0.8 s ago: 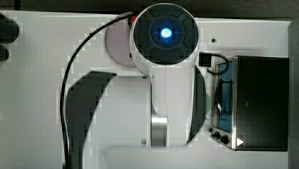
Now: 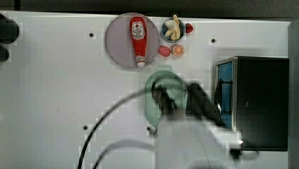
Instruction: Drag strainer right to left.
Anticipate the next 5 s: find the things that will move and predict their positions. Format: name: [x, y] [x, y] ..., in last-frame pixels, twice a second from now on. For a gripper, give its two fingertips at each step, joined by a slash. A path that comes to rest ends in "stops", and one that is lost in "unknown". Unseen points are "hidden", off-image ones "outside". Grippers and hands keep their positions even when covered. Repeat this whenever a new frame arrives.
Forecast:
green oval strainer: [164, 99] [164, 99] [164, 99] [160, 99] [151, 100] [143, 101] [126, 101] [107, 100] [89, 100] [77, 99] [67, 98]
gripper: [181, 125]/[162, 96] [161, 118]/[154, 98] [155, 108]/[151, 89] [146, 109]/[143, 90] [139, 109]/[136, 91] [129, 111]/[127, 93] [108, 107]/[108, 88] [92, 113]/[92, 95] [76, 106]/[77, 87] [69, 107]/[71, 88] [55, 106]/[57, 87]

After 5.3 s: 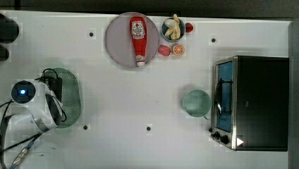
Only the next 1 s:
gripper: [52, 106]/[53, 87] [61, 110]/[57, 90] [121, 79]/[105, 49]

